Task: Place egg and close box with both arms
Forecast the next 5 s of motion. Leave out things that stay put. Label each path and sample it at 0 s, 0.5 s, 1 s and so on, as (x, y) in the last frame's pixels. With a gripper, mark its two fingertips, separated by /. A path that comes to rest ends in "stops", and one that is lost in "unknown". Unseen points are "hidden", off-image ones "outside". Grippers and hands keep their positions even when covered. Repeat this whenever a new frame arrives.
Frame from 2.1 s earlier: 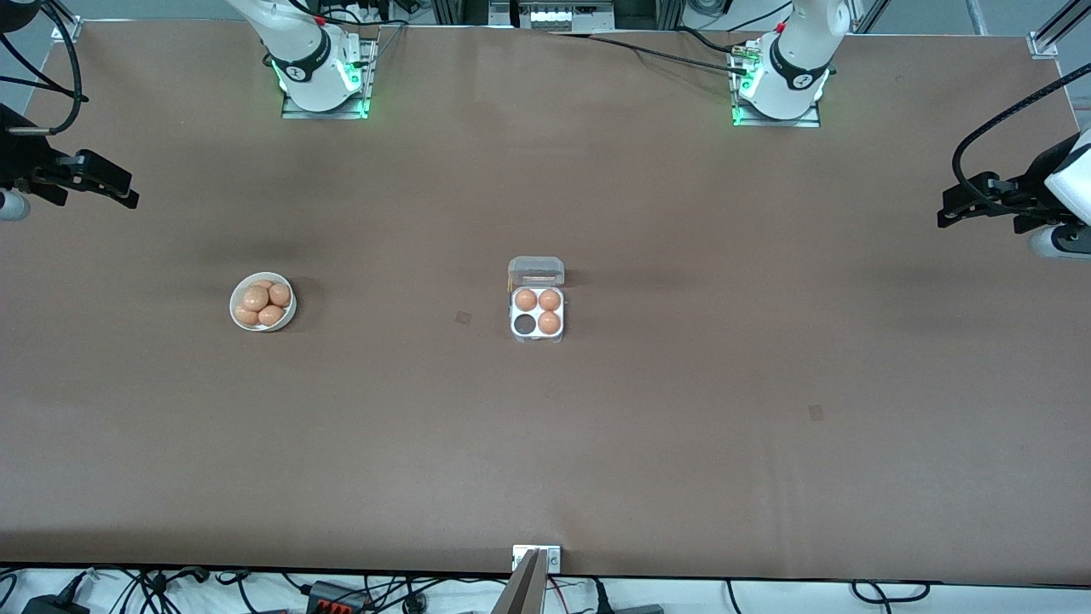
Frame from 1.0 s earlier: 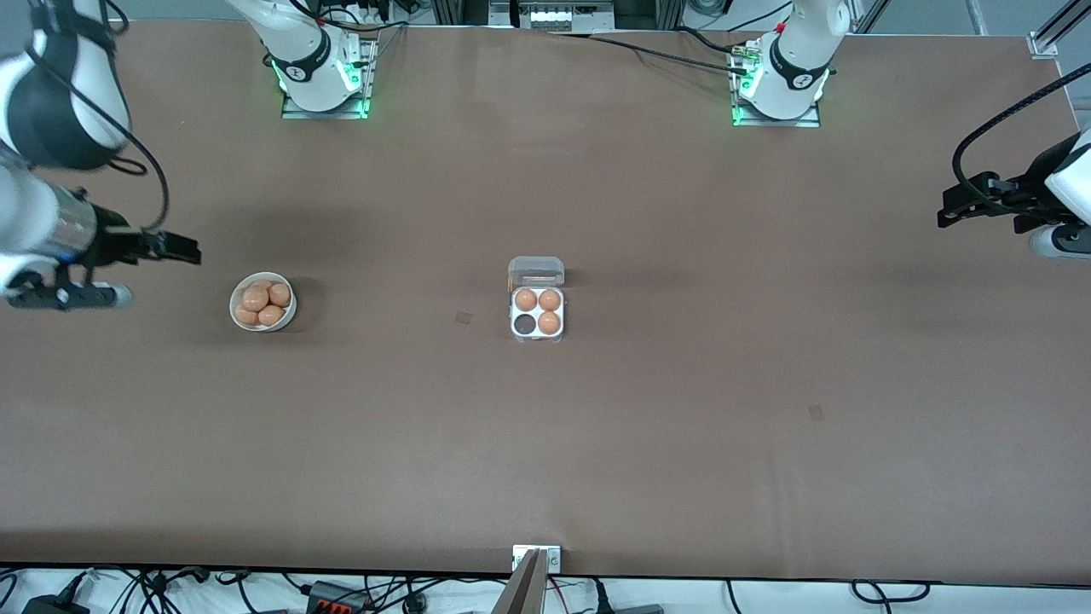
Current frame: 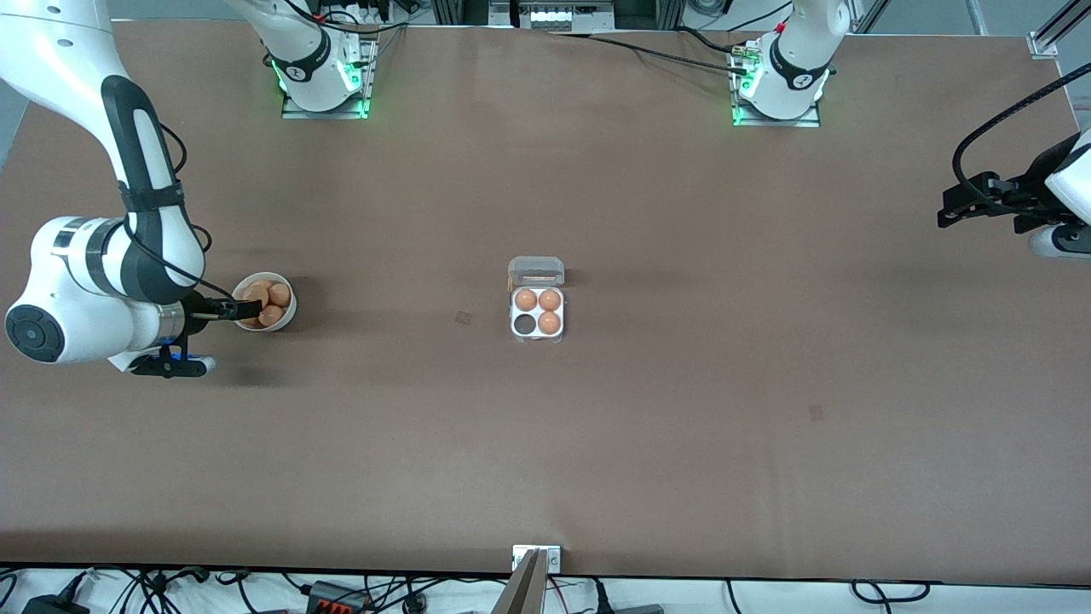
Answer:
brown egg: (256, 298) (256, 298) (256, 298) (256, 298) (260, 298) (258, 299) (254, 301) (251, 302) (327, 321) (408, 341) (485, 354)
robot's right gripper: (212, 302)/(257, 304) (224, 301)/(267, 303) (235, 298)/(263, 300) (239, 298)/(263, 299) (247, 292)/(271, 294) (244, 288)/(269, 290) (248, 287)/(271, 289) (243, 297)/(264, 297) (269, 338)/(289, 332) (394, 357)/(416, 347) (473, 357)/(494, 348)

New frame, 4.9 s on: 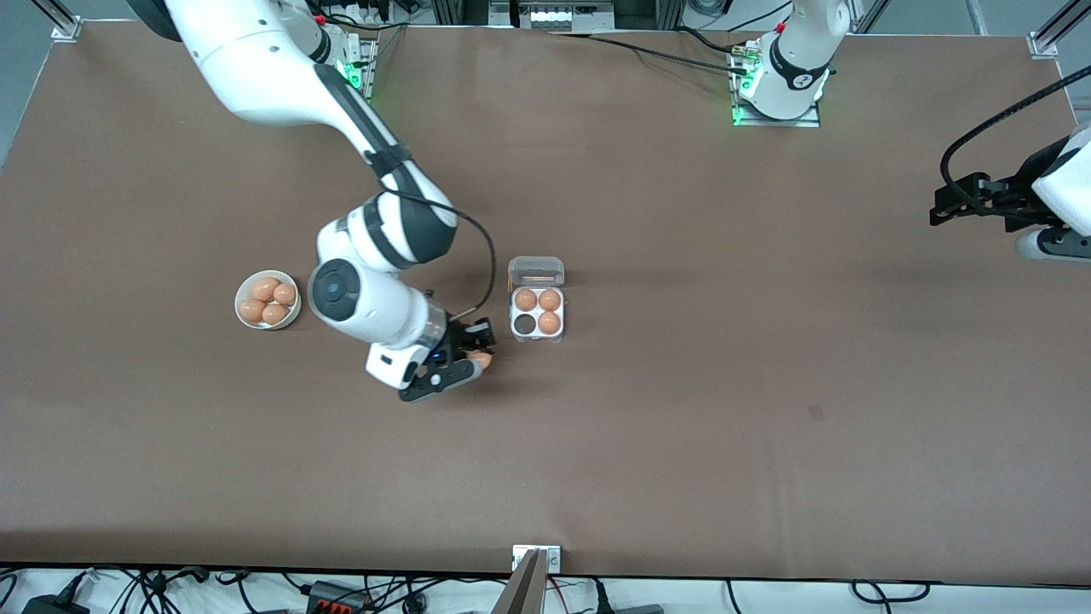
brown egg: (479, 358) (525, 324) stops
robot's left gripper: (934, 219)/(1005, 225) (920, 225)/(986, 232) (922, 227)/(987, 233) (925, 227)/(990, 233) (925, 228)/(990, 234) (925, 228)/(989, 234) (919, 230)/(975, 236) (919, 233)/(951, 237) (920, 231)/(950, 234) (914, 227)/(936, 230) (901, 224)/(915, 227)
robot's right gripper: (466, 359)/(488, 350) (510, 334)/(532, 326) (506, 336)/(528, 329) (511, 334)/(532, 327) (499, 331)/(539, 320) (463, 332)/(511, 323) (417, 338)/(470, 329) (369, 347)/(424, 343) (236, 332)/(296, 338) (178, 331)/(239, 340) (116, 316)/(178, 329)

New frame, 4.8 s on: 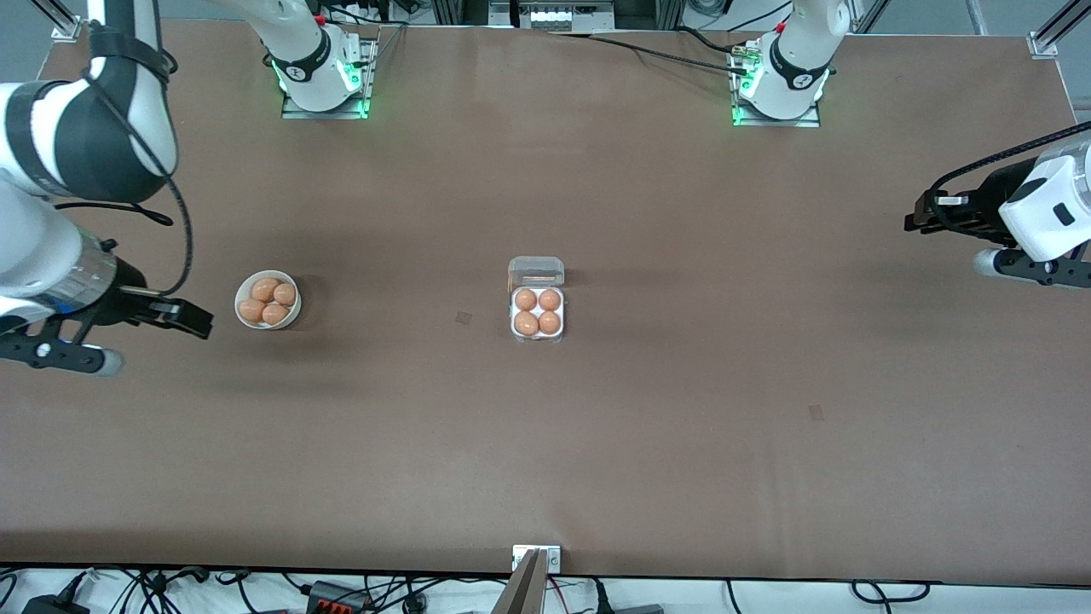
robot's left gripper: (906, 224)/(922, 227) (896, 224)/(904, 226) (820, 212)/(829, 215) (733, 209)/(737, 211) (648, 209)/(652, 211) (582, 232)/(584, 233) (556, 228)/(556, 228) (550, 245)/(550, 245) (539, 250)/(540, 250) (539, 267)/(539, 267) (535, 285)/(535, 285)
robot's right gripper: (140, 319)/(202, 331) (87, 309)/(150, 323) (78, 297)/(141, 308) (97, 292)/(158, 301) (88, 288)/(150, 296) (94, 280)/(156, 288) (104, 278)/(165, 286) stops

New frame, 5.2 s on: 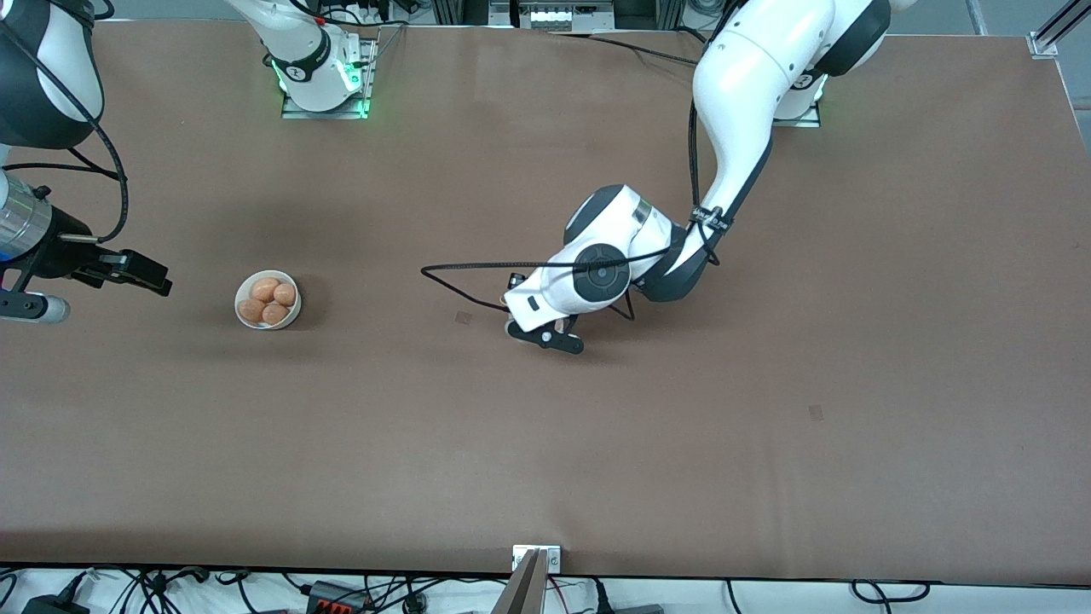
robot's left gripper: (533, 295)/(533, 295) (530, 305)/(530, 305) (528, 310)/(529, 311) (564, 315)/(566, 315) (659, 324)/(667, 326) (785, 301)/(793, 304) (854, 245)/(865, 248) (851, 225)/(863, 227) (853, 212)/(867, 214) (861, 221)/(889, 224) (867, 220)/(928, 226)
robot's right gripper: (104, 282)/(164, 289) (104, 282)/(164, 289) (103, 282)/(164, 290) (97, 284)/(158, 291) (84, 262)/(148, 270) (72, 242)/(138, 246) (79, 234)/(144, 236) (65, 226)/(132, 228) stops

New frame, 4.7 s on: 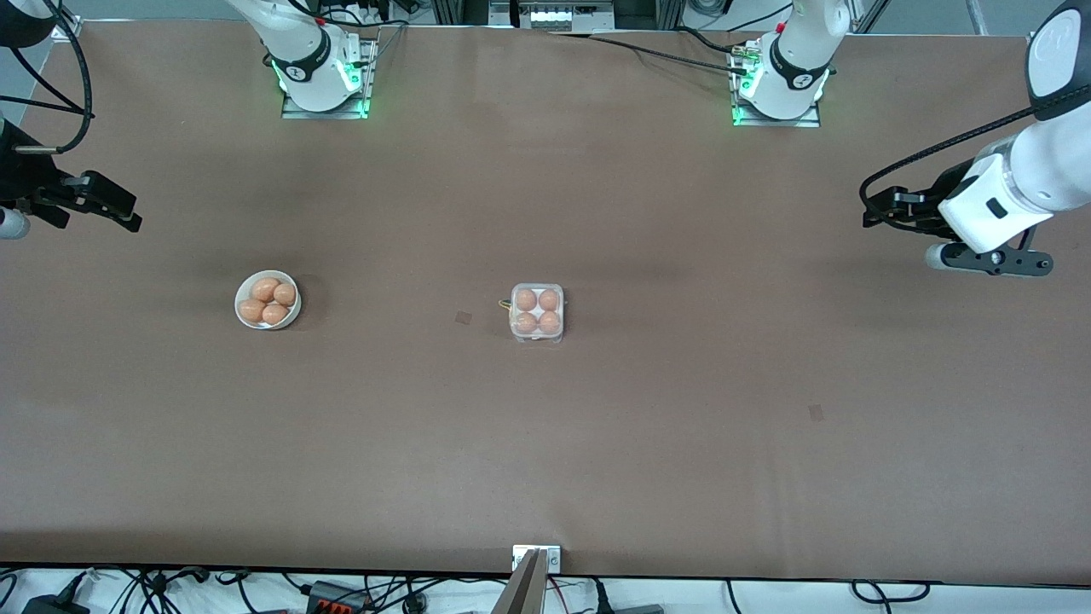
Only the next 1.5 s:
robot's left gripper: (867, 221)/(913, 226) (872, 221)/(933, 227) (898, 228)/(961, 232) (896, 230)/(959, 234)

